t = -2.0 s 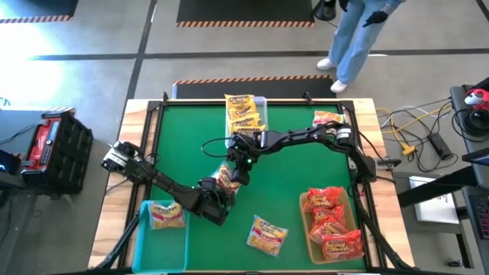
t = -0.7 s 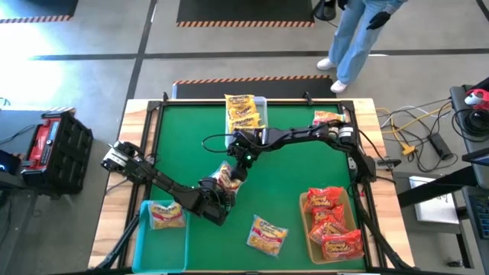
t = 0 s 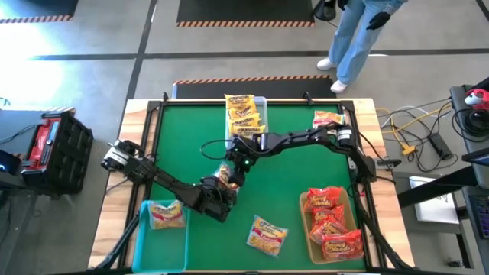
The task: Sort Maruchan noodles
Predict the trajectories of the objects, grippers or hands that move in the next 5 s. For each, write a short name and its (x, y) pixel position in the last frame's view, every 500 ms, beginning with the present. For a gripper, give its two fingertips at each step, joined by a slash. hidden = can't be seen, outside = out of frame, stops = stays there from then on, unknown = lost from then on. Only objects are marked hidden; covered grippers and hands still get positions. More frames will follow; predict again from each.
white and orange noodle packet: (225, 178) (225, 179) (225, 179) (225, 179) (225, 179) (228, 184) (231, 189) (231, 193) stops
robot's left gripper: (222, 192)/(226, 193) (222, 192)/(226, 192) (222, 192)/(226, 192) (223, 192)/(227, 193) (225, 194)/(229, 194) (226, 197)/(230, 198) (216, 190)/(220, 192) (214, 193)/(220, 197) (223, 196)/(228, 203) (222, 206)/(227, 214) (225, 204)/(230, 210)
robot's right gripper: (229, 181)/(232, 174) (230, 186)/(232, 180) (230, 186)/(232, 181) (231, 183)/(232, 181) (232, 180)/(232, 179) (232, 180)/(232, 179) (233, 185)/(233, 184) (235, 194)/(235, 194) (238, 198)/(238, 197) (238, 197)/(238, 196) (234, 190)/(234, 189)

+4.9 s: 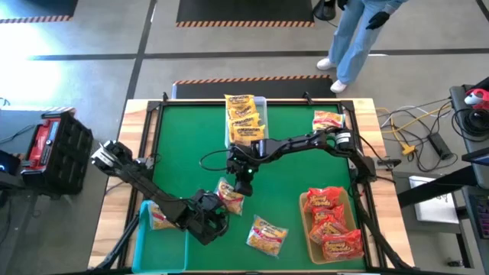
white and orange noodle packet: (229, 196) (230, 192) (231, 189) (231, 186) (232, 184) (234, 182) (236, 180) (237, 180) (236, 180) (236, 180) (232, 182)
robot's left gripper: (224, 205)/(230, 212) (226, 199)/(232, 204) (226, 198)/(232, 202) (227, 192)/(233, 196) (228, 192)/(234, 195) (230, 190)/(236, 192) stops
robot's right gripper: (235, 191)/(235, 190) (234, 187)/(235, 186) (243, 176)/(244, 173) (248, 188)/(250, 182) (247, 185)/(249, 179) (250, 182)/(253, 177) (249, 186)/(251, 178) (246, 187)/(248, 176) (250, 188)/(252, 178) (246, 182)/(248, 171) (240, 187)/(241, 177)

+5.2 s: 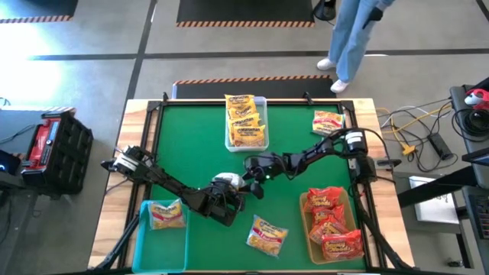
robot's left gripper: (232, 191)/(238, 193) (232, 191)/(238, 192) (235, 194)/(241, 197) (234, 195)/(239, 200) (235, 194)/(237, 202) (228, 181)/(231, 189) (220, 170)/(223, 179) (223, 172)/(225, 184) (232, 177)/(233, 192) stops

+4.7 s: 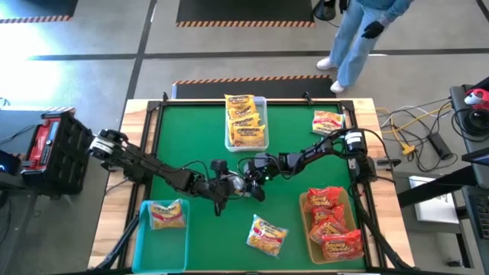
white and orange noodle packet: (233, 184) (233, 185) (233, 185) (234, 187) (229, 197) (223, 210) (181, 224) (169, 228) stops
robot's left gripper: (235, 174)/(235, 189) (235, 179)/(234, 192) (235, 182)/(235, 189) (235, 185)/(236, 186) (238, 186)/(238, 186) (225, 204)/(225, 204) (177, 227)/(177, 227) (171, 226)/(171, 226) (167, 228)/(167, 228) (165, 222)/(168, 225) (163, 221)/(170, 229)
robot's right gripper: (240, 191)/(239, 185) (240, 191)/(239, 185) (240, 191)/(239, 185) (245, 194)/(244, 188) (256, 192)/(254, 187) (262, 193)/(261, 187) stops

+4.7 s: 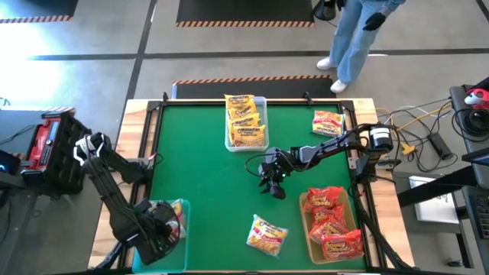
white and orange noodle packet: (267, 236) (267, 236) (267, 236) (267, 236) (265, 227) (261, 205) (260, 190) (261, 188) (263, 187) stops
robot's left gripper: (164, 222)/(169, 228) (174, 218)/(182, 225) (206, 218)/(213, 223) (231, 234)/(236, 243) (237, 237)/(242, 247) (238, 235)/(243, 244) (247, 209)/(253, 216) (248, 188)/(256, 194) (244, 181)/(252, 186) (248, 187)/(255, 192) (247, 185)/(254, 189)
robot's right gripper: (260, 192)/(259, 187) (263, 199)/(261, 194) (276, 231)/(274, 227) (272, 255)/(270, 249) (276, 245)/(276, 238) (266, 213)/(267, 206) (273, 195)/(270, 188) (269, 192)/(273, 187) (275, 186)/(277, 180) stops

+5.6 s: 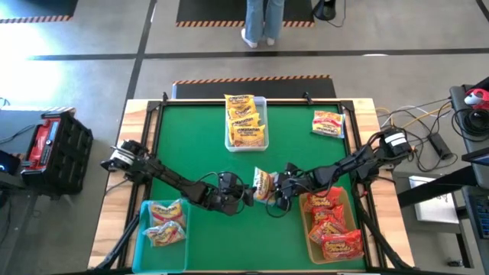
white and orange noodle packet: (164, 235) (164, 235) (164, 235) (164, 235) (164, 235) (164, 235) (164, 235) (164, 235) (164, 233) (165, 231) (164, 221)
white and orange noodle packet: (265, 186) (265, 186) (265, 186) (265, 187) (264, 192) (257, 205) (222, 222) (169, 236) (163, 239) (165, 241) (164, 232)
robot's left gripper: (250, 186)/(256, 188) (257, 189)/(265, 190) (256, 180)/(267, 183) (258, 184)/(266, 186) (260, 185)/(264, 186) (260, 199)/(262, 203) (224, 220)/(225, 224) (166, 232)/(167, 238) (162, 234)/(162, 241) (165, 241)/(166, 248) (165, 232)/(166, 240)
robot's right gripper: (272, 191)/(274, 185) (272, 192)/(274, 186) (272, 192)/(274, 185) (272, 191)/(274, 185) (277, 190)/(278, 184) (280, 187)/(281, 181) stops

